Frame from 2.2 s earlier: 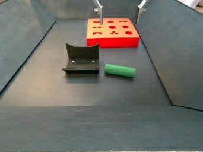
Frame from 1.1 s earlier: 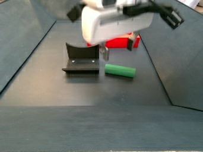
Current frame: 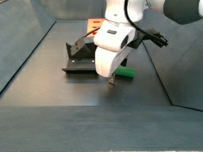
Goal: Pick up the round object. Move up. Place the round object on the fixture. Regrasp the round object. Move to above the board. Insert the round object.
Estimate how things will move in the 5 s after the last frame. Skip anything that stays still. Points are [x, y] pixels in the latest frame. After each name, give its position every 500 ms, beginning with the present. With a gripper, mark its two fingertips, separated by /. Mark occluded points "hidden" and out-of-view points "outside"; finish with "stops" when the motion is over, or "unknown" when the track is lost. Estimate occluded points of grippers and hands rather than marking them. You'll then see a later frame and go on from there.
green cylinder: [120, 71] [120, 71] [120, 71] [120, 72] [121, 72] [122, 70] [123, 62] [124, 52] [126, 38] [123, 22] [111, 10]
gripper: [112, 81]/[122, 67] [115, 82]/[125, 68] [115, 80]/[124, 66] [118, 76]/[122, 69] [118, 77]/[123, 71] [119, 76]/[123, 69] [120, 66]/[125, 60] [121, 57]/[125, 50] [122, 44]/[128, 38] [120, 24]/[126, 20] [104, 12]/[115, 9]

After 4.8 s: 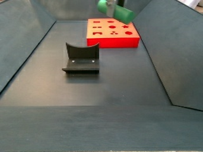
green cylinder: [116, 11] [103, 7] [95, 11] [90, 16] [84, 20] [83, 32] [83, 50] [82, 54] stops
gripper: [110, 15]/[119, 12] [96, 9]/[108, 9] [86, 9]/[99, 9] [83, 19]/[96, 19] [75, 20]/[89, 19] [77, 35]/[89, 35] [78, 51]/[88, 50] [76, 57]/[87, 57] [68, 50]/[92, 49] [65, 33]/[91, 32] [64, 12]/[91, 10]

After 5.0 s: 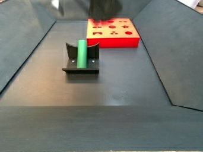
green cylinder: [82, 54] [82, 54] [82, 54] [82, 54] [82, 54] [82, 54] [82, 54] [82, 54] [83, 53] [84, 52] [90, 38]
gripper: [64, 12]/[91, 10] [66, 5]/[93, 3] [66, 7]/[93, 4] [66, 7]/[93, 4] [66, 5]/[94, 4] [66, 4]/[94, 3] [68, 16]/[96, 14] [71, 35]/[96, 33] [72, 49]/[95, 47] [79, 49]/[89, 48] [85, 33]/[96, 32]

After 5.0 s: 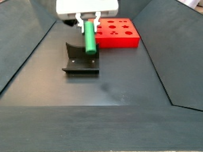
green cylinder: [90, 38] [96, 18] hidden hidden hidden hidden hidden hidden hidden hidden hidden
gripper: [85, 33]/[96, 32] [91, 15]/[103, 14] outside outside outside outside outside outside outside outside outside

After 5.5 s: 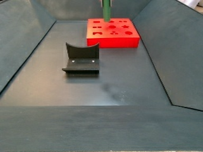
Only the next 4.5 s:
green cylinder: [107, 9] [109, 11] [111, 14] [113, 15] [113, 15] [113, 16] [113, 16] [112, 16] [111, 22] [114, 26]
gripper: [102, 6]/[110, 5] [106, 8]/[114, 7] [106, 11]/[114, 10] [109, 11]/[116, 11] [109, 12]/[117, 12] [109, 12]/[117, 12] [108, 13]/[116, 12] [108, 13]/[116, 12] [107, 18]/[114, 17] [110, 23]/[117, 23]

